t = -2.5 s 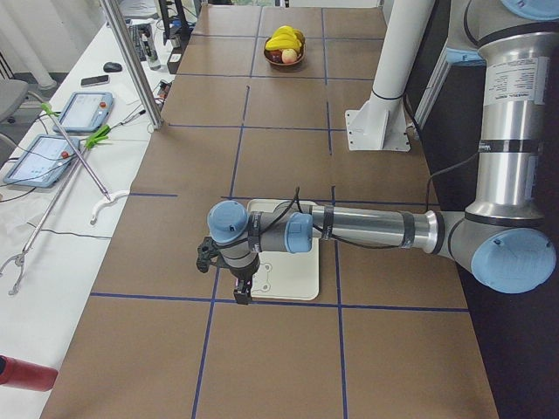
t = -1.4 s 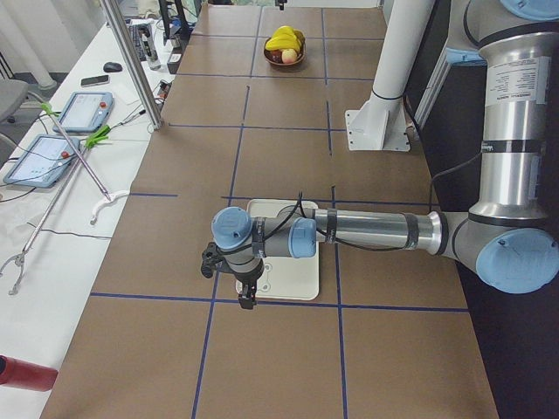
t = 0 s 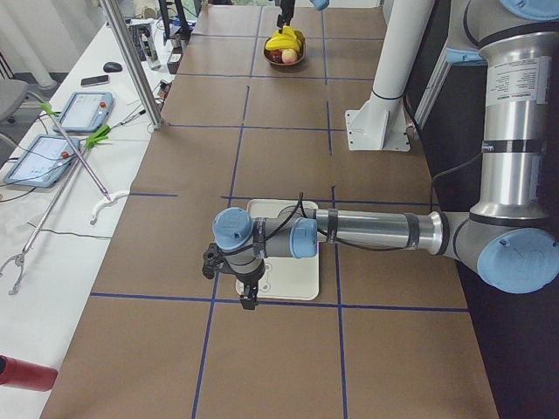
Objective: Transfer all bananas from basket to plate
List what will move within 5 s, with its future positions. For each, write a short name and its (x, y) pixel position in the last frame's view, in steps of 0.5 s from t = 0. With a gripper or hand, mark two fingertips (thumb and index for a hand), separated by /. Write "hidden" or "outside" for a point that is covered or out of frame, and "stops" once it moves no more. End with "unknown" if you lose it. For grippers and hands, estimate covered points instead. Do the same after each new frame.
bright yellow banana: (284, 31) (284, 31) (280, 29) (275, 26) (270, 28) (262, 42) (254, 56) (258, 67) (261, 79) (264, 90) (266, 91)
robot's left gripper: (255, 303)/(261, 272) (255, 303)/(261, 273) (255, 303)/(261, 272) (254, 298)/(261, 268) (229, 262)/(241, 237) (228, 215)/(234, 192) (245, 170)/(248, 148) (264, 124)/(259, 103) (272, 98)/(261, 78) (268, 95)/(255, 77) (268, 99)/(255, 81)
robot's right gripper: (280, 34)/(287, 28) (282, 36)/(286, 32) (282, 34)/(284, 31) (278, 25)/(281, 24) (272, 27)/(273, 26) (264, 40)/(265, 40) (263, 54)/(263, 53) (260, 66)/(260, 66) (266, 76)/(266, 77) (276, 84)/(275, 86) (278, 84)/(277, 86)

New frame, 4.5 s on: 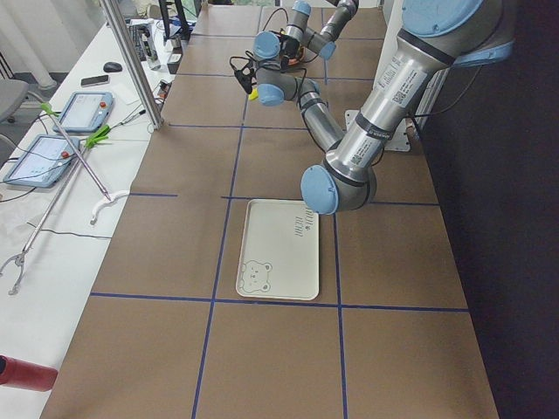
bright yellow banana: (264, 90) (266, 91) (267, 92) (268, 92) (269, 92) (270, 107) (271, 137) (271, 172) (268, 217) (265, 257) (265, 278)
robot's left gripper: (268, 95)/(255, 77) (268, 99)/(255, 81) (269, 98)/(256, 82) (265, 95)/(260, 89) (264, 94)/(259, 89) (263, 97)/(258, 91) (262, 127)/(258, 121) (263, 180)/(260, 174) (263, 227)/(259, 220) (253, 270)/(247, 263) (255, 289)/(249, 281)
robot's right gripper: (276, 84)/(275, 86) (278, 84)/(277, 86) (280, 86)/(278, 88) (280, 86)/(278, 88) (284, 81)/(281, 86) (286, 77)/(282, 83) (279, 69)/(277, 73) (273, 68)/(274, 66) (274, 51)/(272, 47) (272, 39)/(270, 33) (273, 36)/(271, 31)

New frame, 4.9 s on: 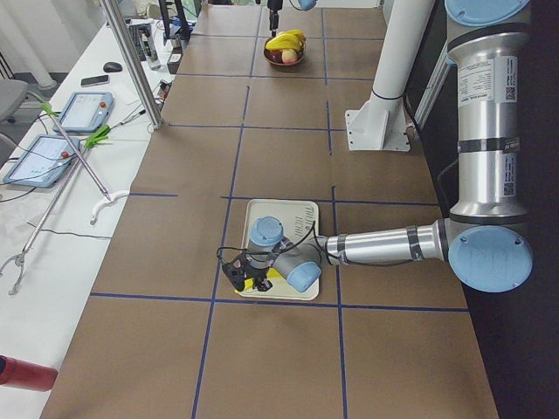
darker yellow banana: (291, 35) (291, 35) (291, 35) (291, 35) (291, 35) (291, 35) (291, 35) (290, 35) (290, 35) (289, 35) (281, 26)
robot's left gripper: (255, 287)/(249, 279) (260, 287)/(250, 270) (255, 245)/(243, 220) (253, 220)/(244, 194) (255, 219)/(246, 193) stops
robot's right gripper: (273, 37)/(271, 31) (274, 35)/(272, 30) (282, 32)/(280, 25) (291, 29)/(289, 21) (298, 34)/(294, 26) (301, 36)/(295, 27) (300, 37)/(295, 30) (300, 38)/(295, 31) (299, 39)/(295, 33) (298, 37)/(295, 33) (292, 28)/(289, 23)

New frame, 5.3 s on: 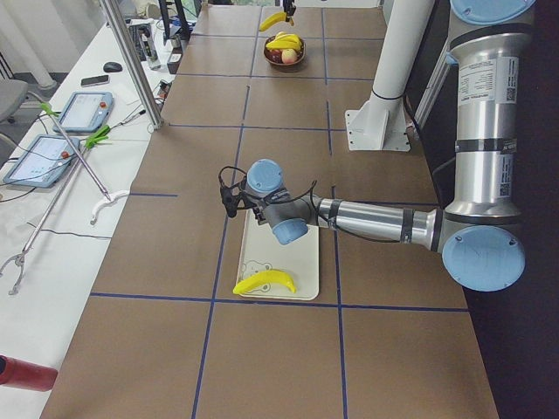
darker yellow banana: (275, 20) (266, 27) (259, 38) (259, 55) (262, 70) (268, 79) (272, 85) (274, 85) (274, 86) (274, 87) (273, 93)
robot's left gripper: (257, 216)/(249, 191) (252, 187)/(247, 162) (253, 150)/(249, 126) (259, 120)/(250, 98) (261, 101)/(248, 81) (264, 94)/(251, 75) (267, 95)/(254, 77) (268, 96)/(257, 80) (265, 91)/(259, 85) (264, 91)/(259, 85) (262, 97)/(258, 91)
robot's right gripper: (287, 22)/(284, 18) (279, 25)/(276, 23) (271, 40)/(269, 38) (270, 59)/(268, 58) (275, 72)/(273, 72) (283, 82)/(280, 82) (287, 85)/(285, 86) (288, 85)/(285, 85) (288, 86)/(285, 86) (290, 84)/(286, 85) (290, 75)/(286, 75)

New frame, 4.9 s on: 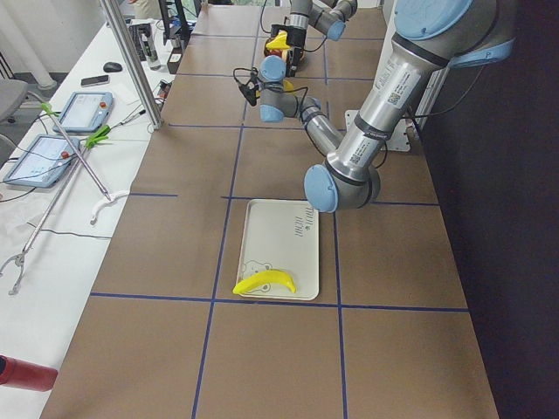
darker yellow banana: (274, 87) (269, 121) (265, 160) (265, 210) (264, 246) (264, 261) stops
robot's left gripper: (263, 95)/(258, 89) (255, 119)/(251, 112) (251, 164)/(247, 157) (256, 218)/(253, 211) (251, 256)/(248, 248) (252, 273)/(247, 259) (246, 253)/(238, 228) (245, 221)/(236, 196) stops
robot's right gripper: (291, 77)/(287, 77) (279, 65)/(278, 62) (272, 56)/(271, 47) (274, 44)/(270, 35) (274, 42)/(270, 33) (274, 42)/(270, 33) (276, 39)/(272, 29) (287, 31)/(283, 21) (288, 32)/(287, 20) (287, 38)/(289, 26) (290, 42)/(291, 30)

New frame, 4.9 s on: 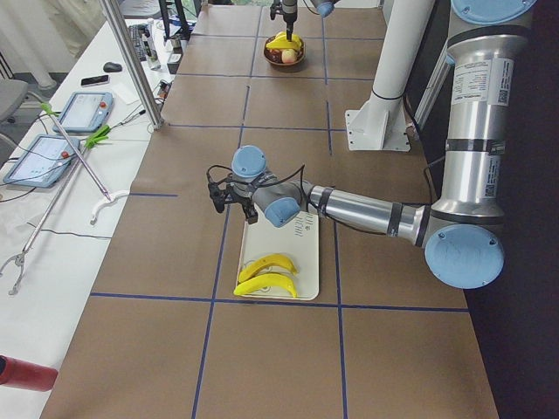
curved yellow banana: (287, 40) (287, 40) (287, 40) (286, 38) (283, 35) (279, 31) (274, 26) (269, 20) (265, 29) (261, 45) (259, 58)
bystander's hand: outside outside outside (91, 3)/(87, 4) (94, 5)/(91, 7) (99, 8)/(97, 11) (102, 9)/(100, 12) (101, 7)/(99, 10) (97, 8)/(94, 12) (90, 10)/(87, 15) (85, 12)/(81, 17)
robot's left gripper: (248, 219)/(239, 195) (249, 219)/(240, 195) (249, 219)/(240, 195) (249, 219)/(240, 195) (249, 219)/(240, 195) (250, 219)/(241, 195) (251, 218)/(242, 194) (252, 216)/(244, 192) (246, 194)/(238, 171) (253, 157)/(242, 137) (255, 124)/(239, 108)
robot's right gripper: (290, 42)/(291, 30) (293, 42)/(294, 32) (295, 43)/(295, 33) (295, 41)/(294, 34) (294, 40)/(293, 33) (288, 31)/(288, 25) (283, 20)/(284, 14) (279, 13)/(279, 8) (270, 21)/(270, 16) (267, 37)/(265, 34) (268, 62)/(266, 59)

